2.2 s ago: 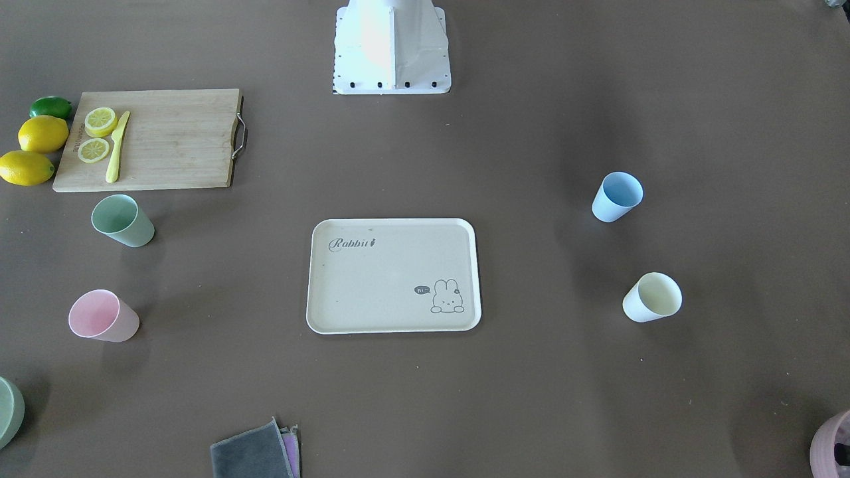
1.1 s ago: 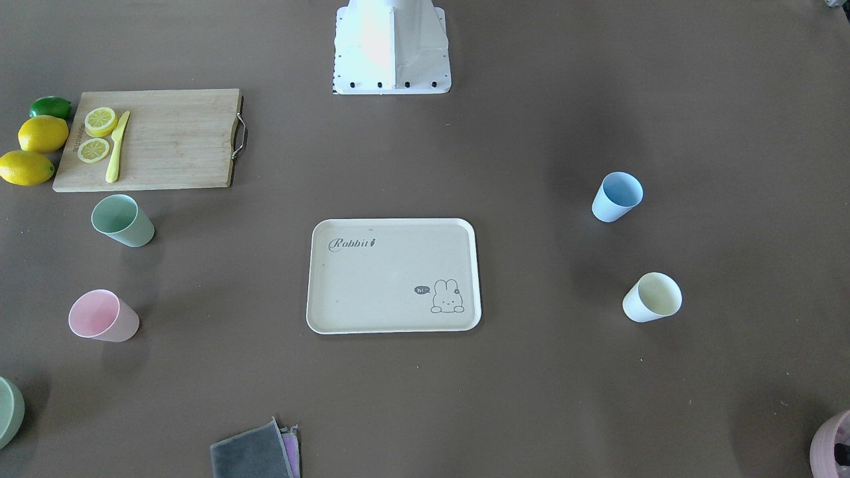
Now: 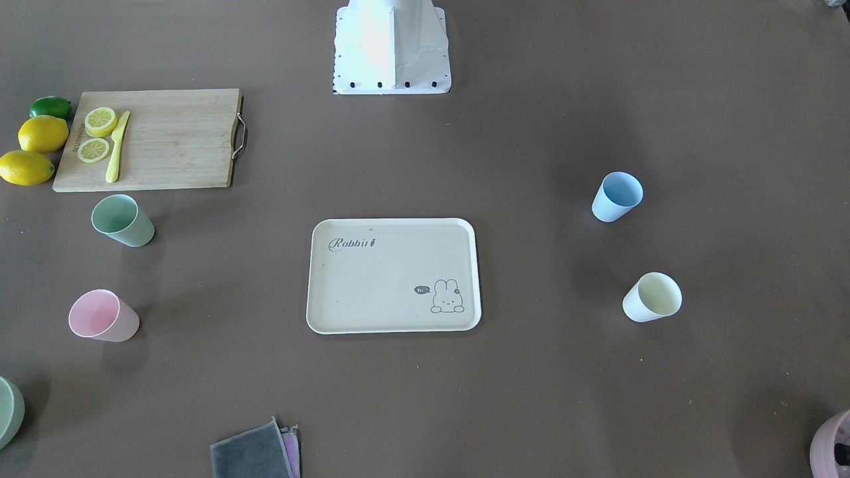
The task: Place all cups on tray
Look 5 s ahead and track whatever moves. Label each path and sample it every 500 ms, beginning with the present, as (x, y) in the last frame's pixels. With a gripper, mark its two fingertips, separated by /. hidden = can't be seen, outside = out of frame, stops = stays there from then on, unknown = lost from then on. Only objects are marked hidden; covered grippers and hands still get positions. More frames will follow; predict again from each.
cream cup: (652, 297) (652, 297) (652, 297) (652, 297) (650, 298) (647, 299) (644, 300) (591, 298) (522, 296) (455, 293) (452, 288)
robot's left gripper: outside outside/(824, 206) (782, 280)/(732, 265) (722, 307)/(673, 295) (705, 309)/(658, 298) (679, 308)/(653, 302) (661, 307)/(659, 307) (593, 302)/(592, 301) (488, 292)/(486, 292) (476, 297)/(474, 297) (479, 295)/(453, 291)
robot's right gripper: outside outside (29, 245)/outside (41, 245)/outside (42, 245)/outside (42, 245)/outside (43, 245)/outside (41, 244)/outside (42, 243)/outside (46, 242)/outside (44, 236)/outside

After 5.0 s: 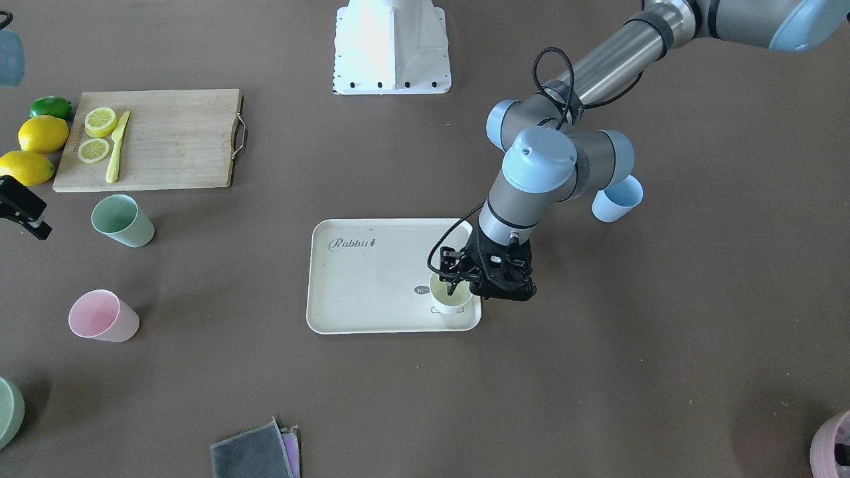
green cup: (122, 220) (122, 220) (122, 220) (126, 221) (142, 223) (157, 225) (207, 227) (290, 228) (343, 228) stops
robot's left gripper: (483, 296)/(455, 292) (628, 316)/(573, 304) (773, 326)/(710, 305) (783, 325)/(720, 304) (779, 325)/(716, 304) (777, 324)/(715, 303) (775, 323)/(713, 303) (771, 321)/(710, 302) (767, 321)/(707, 301) (763, 315)/(703, 297) (728, 242)/(675, 228)
robot's right gripper: (45, 235)/outside (67, 210)/(12, 209) (101, 207)/(47, 206) (118, 218)/(69, 218) (107, 222)/(95, 223) (114, 223)/(112, 224) (208, 228)/(206, 228) (312, 225)/(310, 225) (329, 229)/(318, 228) (338, 236)/(290, 231) (253, 261)/(194, 257)

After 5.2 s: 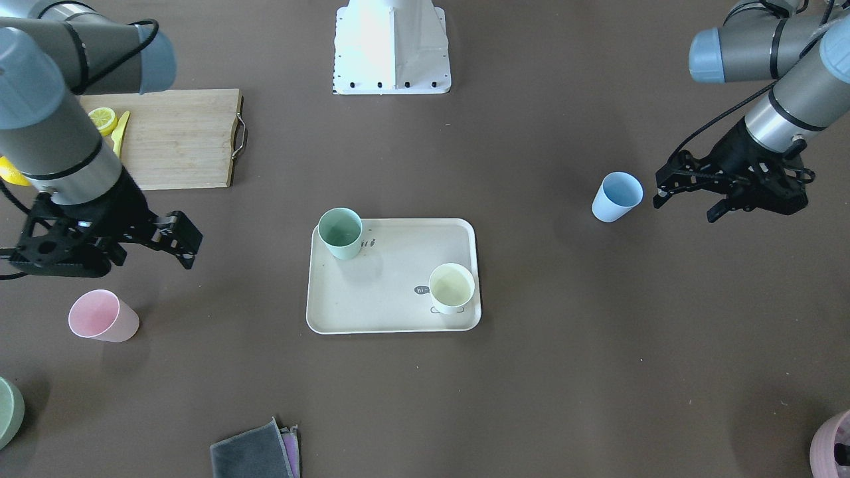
blue cup: (616, 197) (616, 197) (616, 197) (607, 198) (572, 202) (536, 207) (484, 216) (442, 223) stops
robot's left gripper: (709, 221)/(659, 207) (680, 203)/(635, 193) (662, 208)/(621, 197) (642, 211)/(619, 205) (617, 209)/(616, 209) (545, 216)/(544, 216) (468, 230)/(467, 230) (464, 238)/(451, 235) (560, 248)/(509, 237) (775, 250)/(717, 228) (822, 244)/(764, 221)
robot's right gripper: (193, 263)/(130, 260) (54, 251)/outside (39, 248)/outside (37, 248)/outside (34, 246)/outside (30, 244)/outside (29, 244)/outside (34, 247)/outside (52, 256)/outside (78, 297)/(17, 304) (96, 309)/(38, 316)

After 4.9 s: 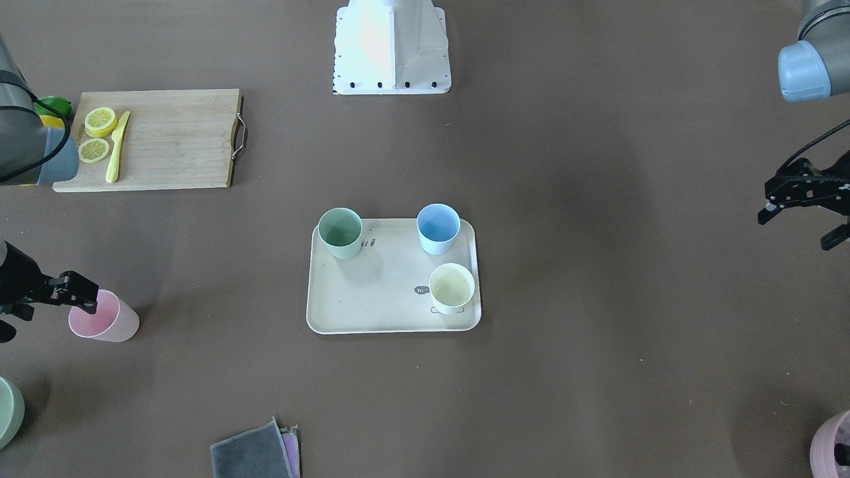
pink cup: (104, 316) (114, 315) (125, 314) (173, 308) (251, 297) (329, 287) (340, 285) stops
robot's left gripper: (821, 244)/(762, 221) (822, 245)/(764, 221) (821, 246)/(762, 223) (834, 253)/(776, 232) outside/(801, 232) outside/(803, 231) outside/(802, 231) outside/(837, 224) outside outside outside
robot's right gripper: (91, 308)/(32, 315) (109, 310)/(69, 314) (108, 315)/(105, 316) (182, 316)/(180, 316) (286, 293)/(284, 293) (330, 275)/(322, 274) (339, 288)/(292, 284) (204, 324)/(143, 325) outside outside outside

